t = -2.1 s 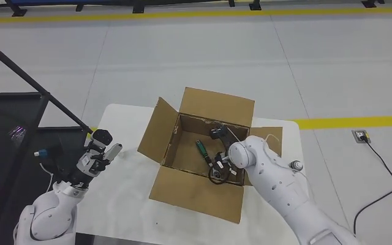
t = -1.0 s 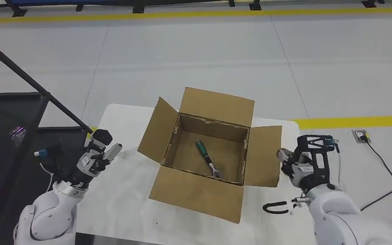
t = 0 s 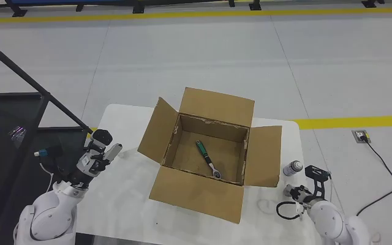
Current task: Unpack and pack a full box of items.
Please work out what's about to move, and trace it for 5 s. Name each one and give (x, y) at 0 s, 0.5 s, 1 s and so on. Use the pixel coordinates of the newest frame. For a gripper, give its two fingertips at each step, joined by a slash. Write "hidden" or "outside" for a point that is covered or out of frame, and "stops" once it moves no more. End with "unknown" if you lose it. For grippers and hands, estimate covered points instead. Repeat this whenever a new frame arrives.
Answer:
green-handled ratchet wrench: (208, 159) (208, 159) (208, 159) (208, 159) (208, 159) (208, 159) (208, 159) (202, 152) (194, 145) (248, 117) (304, 157)
robot's right gripper: (289, 186)/(295, 189) (280, 178)/(305, 188) (239, 142)/(279, 133) (184, 153)/(214, 139) (192, 160)/(216, 149) (199, 161)/(212, 156) (202, 163)/(214, 158) (200, 152)/(201, 151) (188, 144)/(189, 143) (244, 118)/(245, 118) (300, 154)/(301, 155)

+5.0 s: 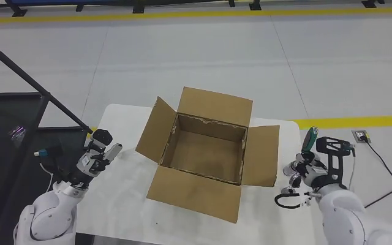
open cardboard box: (205, 151) (205, 151) (205, 151) (205, 151) (205, 151) (205, 151) (205, 151) (202, 150) (195, 147) (189, 145) (189, 145)
green-handled ratchet wrench: (304, 157) (292, 166) (280, 176) (268, 186) (262, 183) stops
robot's left gripper: (104, 130)/(120, 147) (104, 131)/(120, 147) (104, 131)/(120, 147) (104, 130)/(120, 147) (104, 130)/(120, 147) (104, 130)/(120, 147) (99, 132)/(116, 147) (95, 135)/(113, 149) (94, 139)/(113, 154) (91, 139)/(109, 155) (96, 136)/(114, 153)
robot's right gripper: (300, 154)/(301, 155) (276, 176)/(277, 177) (264, 181)/(265, 181) (266, 183)/(267, 184) (260, 180)/(271, 184) (278, 159)/(295, 164) (262, 140)/(291, 144) (242, 140)/(269, 142) (227, 129)/(255, 129) (251, 130)/(285, 130) (270, 146)/(309, 145)

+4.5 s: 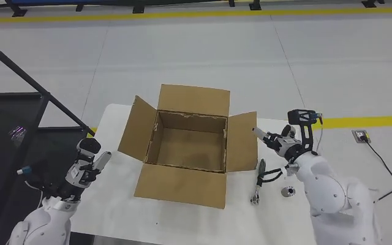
green-handled ratchet wrench: (259, 182) (259, 182) (259, 182) (259, 182) (259, 182) (261, 181) (270, 164) (257, 117) (196, 129) hidden hidden
robot's left gripper: (91, 139)/(109, 155) (96, 136)/(114, 153) (96, 136)/(114, 153) (96, 136)/(114, 153) (96, 136)/(114, 153) (96, 136)/(114, 153) (96, 136)/(114, 153) (88, 135)/(107, 151) (65, 140)/(84, 151) (66, 140)/(84, 153) (67, 142)/(85, 155)
robot's right gripper: (251, 130)/(285, 130) (270, 146)/(309, 145) (262, 169)/(299, 166) (249, 183)/(282, 181) (253, 179)/(270, 181) (254, 181)/(265, 182) (271, 166)/(272, 166) (258, 115)/(259, 115) (185, 131)/(185, 131) (186, 147)/(186, 147) (184, 153)/(193, 148)

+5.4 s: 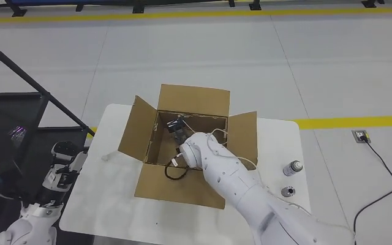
chrome socket: (288, 192) (288, 192) (288, 192) (288, 192) (288, 192) (288, 192) (287, 192) (285, 193) (282, 194) stops
robot's left gripper: (66, 142)/(85, 155) (80, 138)/(100, 153) (86, 137)/(106, 153) (89, 134)/(108, 150) (85, 134)/(102, 148) (85, 133)/(103, 147) (85, 133)/(103, 147) (85, 133)/(103, 147) (84, 134)/(102, 148) (85, 134)/(102, 148) (81, 136)/(97, 149)
robot's right gripper: (179, 148)/(188, 143) (189, 154)/(202, 149) (272, 156)/(297, 156) (281, 183)/(317, 190) (276, 185)/(309, 192) (280, 183)/(303, 188) (281, 185)/(301, 190) (289, 183)/(298, 186) (283, 182)/(298, 184) (277, 193)/(295, 196) (271, 189)/(289, 195)

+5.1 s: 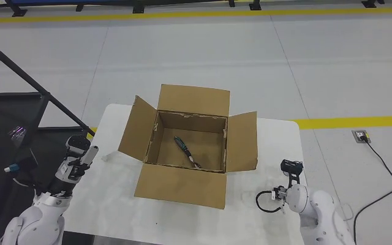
chrome socket: (280, 194) (277, 187) (260, 159) (222, 129) (183, 126) (183, 134) hidden hidden hidden hidden hidden
robot's left gripper: (80, 136)/(96, 149) (79, 137)/(95, 149) (80, 136)/(97, 149) (65, 141)/(82, 153) (59, 142)/(77, 153) (62, 141)/(81, 152) (62, 143)/(81, 153) (61, 143)/(80, 154) (59, 145)/(78, 156) stops
robot's right gripper: (271, 189)/(289, 195) (275, 189)/(281, 191) (269, 155)/(274, 156) (199, 126)/(204, 124) (180, 126)/(186, 125) (178, 132)/(183, 130) (189, 135)/(193, 134) (191, 136)/(196, 136) (193, 135)/(198, 135) (189, 140)/(204, 138) (186, 138)/(202, 136)

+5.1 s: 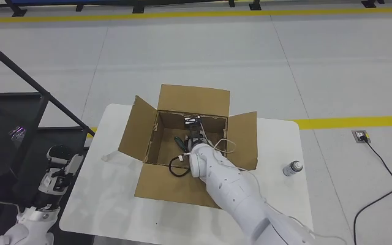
small spray can: (293, 168) (293, 168) (293, 168) hidden hidden (293, 168) (274, 164) (241, 155) (209, 147) hidden hidden
robot's left gripper: (61, 146)/(80, 157) (71, 143)/(91, 155) (73, 142)/(93, 155) (82, 138)/(102, 152) (90, 134)/(110, 148) (87, 137)/(108, 149) (86, 137)/(107, 150) (68, 143)/(88, 153) (71, 143)/(91, 152) (73, 142)/(93, 151) (74, 140)/(98, 146)
robot's right gripper: (184, 136)/(201, 134) (171, 124)/(195, 120) (197, 115)/(229, 115) (275, 129)/(314, 144) (281, 158)/(314, 173) (282, 161)/(307, 172) (293, 130)/(303, 133) (198, 119)/(208, 116) (195, 142)/(202, 139) (190, 146)/(204, 140) (177, 142)/(208, 130)

